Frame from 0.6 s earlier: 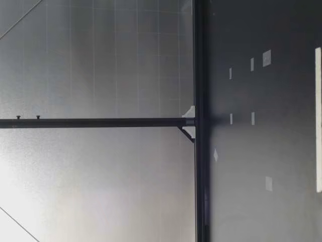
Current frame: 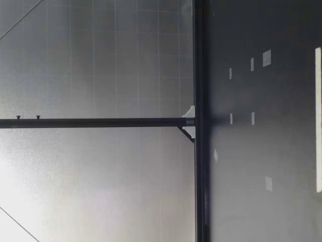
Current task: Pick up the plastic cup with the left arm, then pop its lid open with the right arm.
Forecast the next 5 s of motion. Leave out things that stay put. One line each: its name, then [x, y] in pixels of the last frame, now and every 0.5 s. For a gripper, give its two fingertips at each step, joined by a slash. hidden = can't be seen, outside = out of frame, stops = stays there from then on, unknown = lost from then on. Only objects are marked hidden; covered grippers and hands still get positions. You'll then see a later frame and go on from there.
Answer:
left gripper: outside outside [215, 228]/[222, 240] [292, 214]/[305, 232] outside outside outside outside outside outside [121, 169]/[138, 179]
right gripper: outside outside [266, 112]/[258, 108] [318, 145]/[310, 137] outside outside outside outside outside outside [103, 91]/[124, 98]

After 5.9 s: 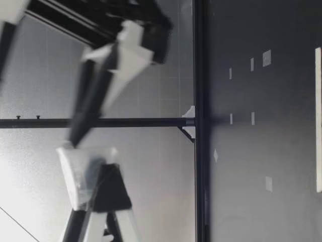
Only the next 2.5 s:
translucent plastic cup with lid: [89, 176] [133, 152] [96, 169] [108, 167] [114, 167] [121, 166]
left gripper: [97, 159]/[111, 165] [142, 147]/[152, 154] [113, 162]/[108, 168] [124, 161]/[121, 167] [129, 161]/[128, 167] [134, 161]/[134, 167]
right gripper: [0, 108]/[73, 144] [0, 66]/[14, 92] [38, 83]/[64, 103] [64, 89]/[86, 106] [70, 91]/[91, 107] [76, 92]/[96, 108]

